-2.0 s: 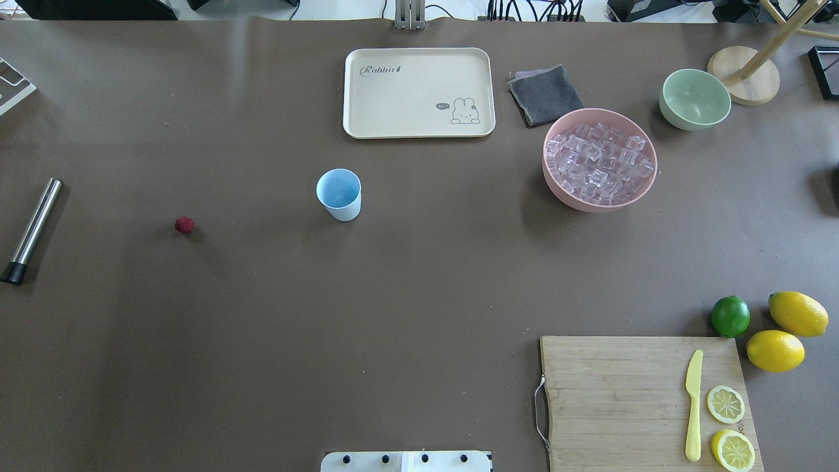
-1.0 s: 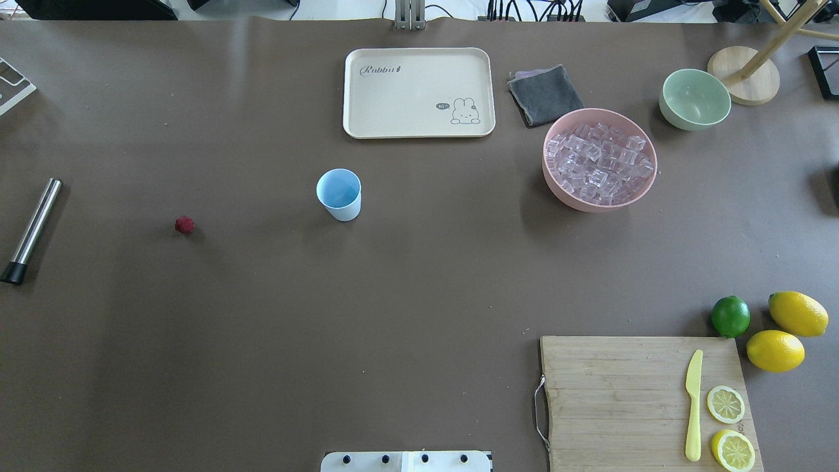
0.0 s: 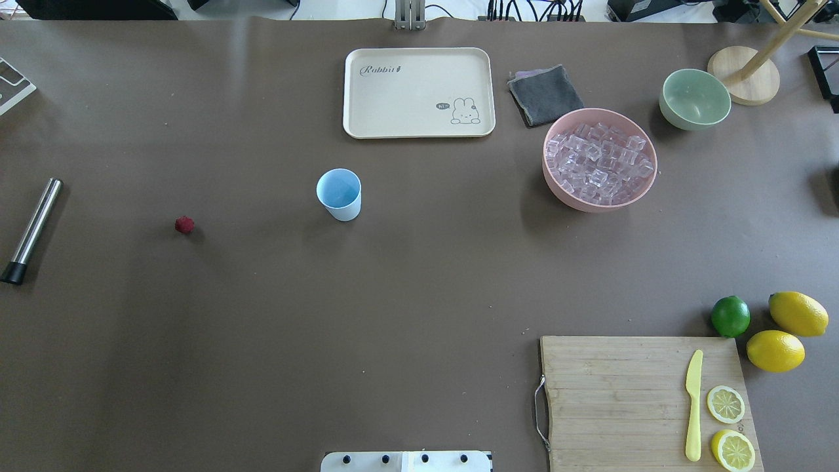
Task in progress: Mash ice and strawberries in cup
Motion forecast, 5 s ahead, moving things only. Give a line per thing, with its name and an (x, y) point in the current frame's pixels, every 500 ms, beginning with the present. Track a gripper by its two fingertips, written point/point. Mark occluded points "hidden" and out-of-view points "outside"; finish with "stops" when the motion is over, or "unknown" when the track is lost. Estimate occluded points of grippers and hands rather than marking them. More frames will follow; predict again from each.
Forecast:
robot's right gripper: (827, 108)/outside (666, 137)/(720, 129) (605, 149)/(661, 146) (583, 146)/(638, 150) (581, 142)/(631, 152) (576, 149)/(624, 157) (579, 159)/(620, 165) (581, 168)/(618, 172) (582, 170)/(609, 173) (580, 167)/(607, 171) (583, 160)/(607, 166)

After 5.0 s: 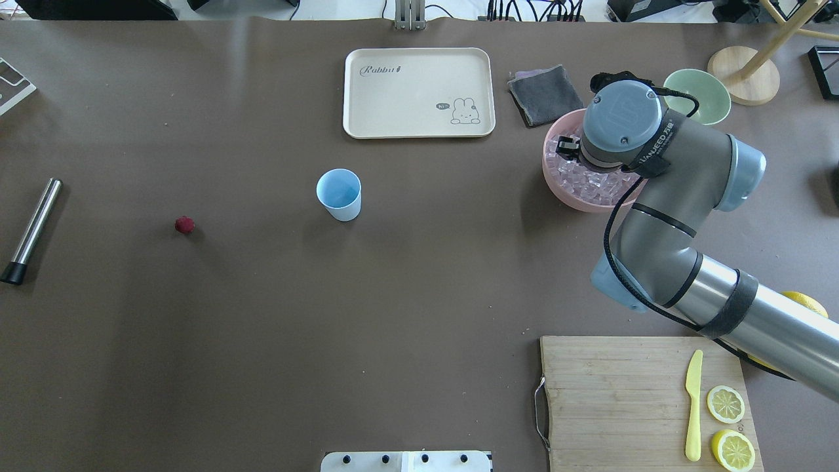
robot's right gripper: (582, 160)/(607, 166) (587, 163)/(611, 169) (586, 170)/(608, 175) (590, 172)/(604, 175) (581, 169)/(595, 172) (556, 148)/(572, 150) (463, 135)/(479, 136) (366, 152)/(382, 154) (341, 169)/(357, 170) (329, 164)/(345, 165) (321, 164)/(352, 166)

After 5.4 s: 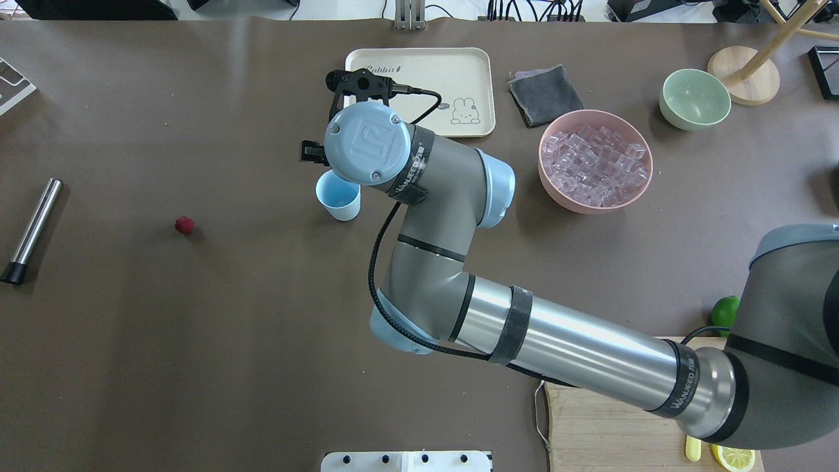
robot's right gripper: (324, 154)/(378, 160) (437, 95)/(491, 107) (550, 80)/(605, 82) (574, 98)/(625, 109) (599, 95)/(645, 108) (610, 100)/(652, 111) (598, 125)/(635, 135) (608, 130)/(643, 141) (620, 133)/(652, 147) (624, 139)/(654, 153) (613, 139)/(639, 151)

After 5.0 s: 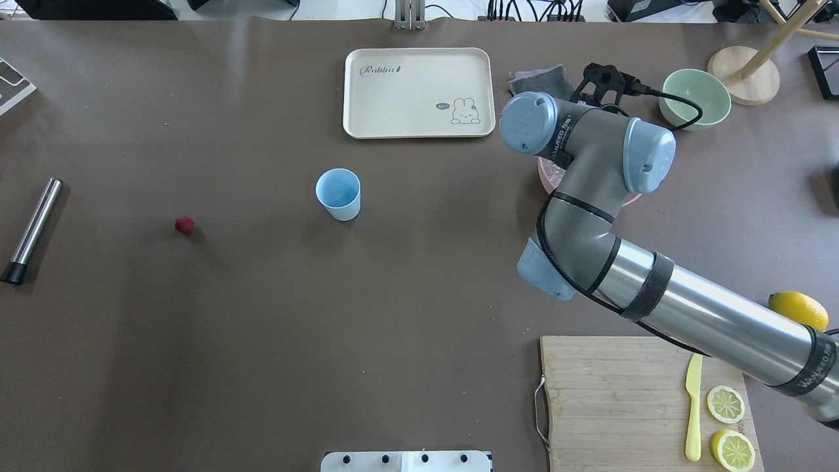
robot's right gripper: (613, 139)/(640, 151) (618, 143)/(642, 153) (615, 142)/(639, 152) (620, 141)/(644, 151) (632, 143)/(651, 152) (629, 143)/(642, 148) (590, 119)/(604, 125) (449, 142)/(465, 148) (343, 169)/(360, 173) (314, 188)/(330, 191) (319, 176)/(335, 179)

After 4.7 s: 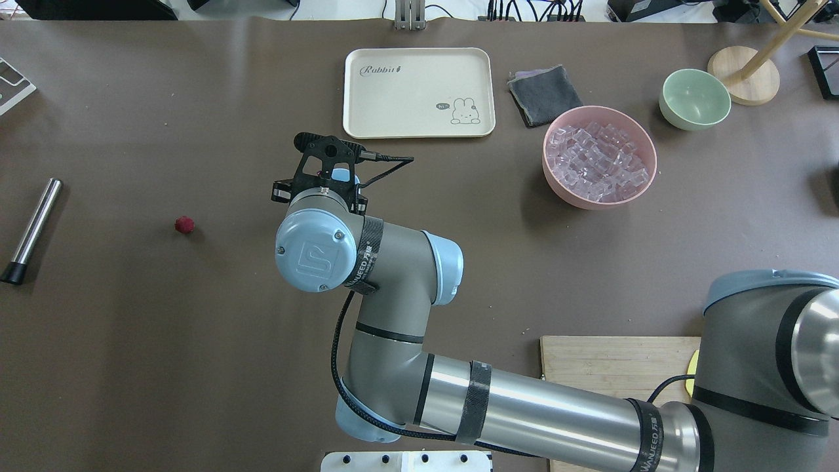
robot's right gripper: (313, 183)/(329, 186) (324, 175)/(340, 177) (320, 175)/(347, 178) (334, 160)/(386, 164) (483, 112)/(535, 119) (570, 106)/(622, 115) (596, 126)/(645, 136) (591, 146)/(631, 155) (594, 149)/(627, 157) (601, 142)/(634, 149) (609, 146)/(638, 152)

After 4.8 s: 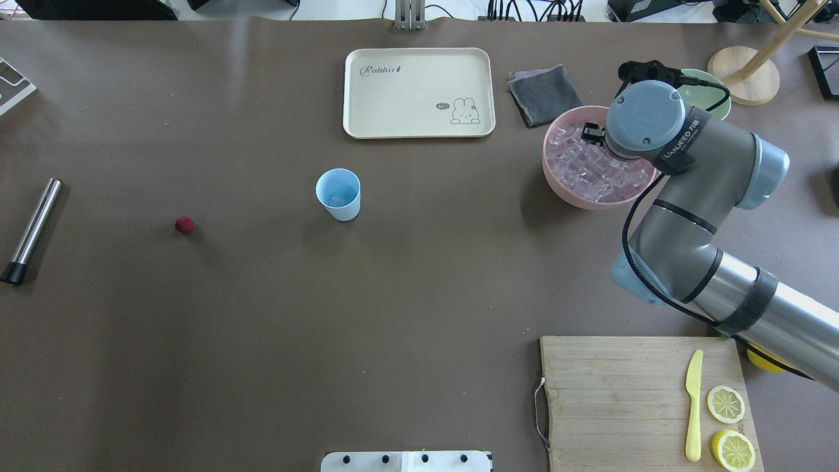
robot's right gripper: (606, 143)/(637, 150) (603, 152)/(632, 158) (605, 156)/(626, 161) (610, 150)/(623, 153) (588, 133)/(601, 136) (459, 118)/(473, 123) (347, 140)/(361, 143) (343, 167)/(356, 167) (334, 175)/(348, 176) (347, 167)/(390, 165) (495, 134)/(544, 130)

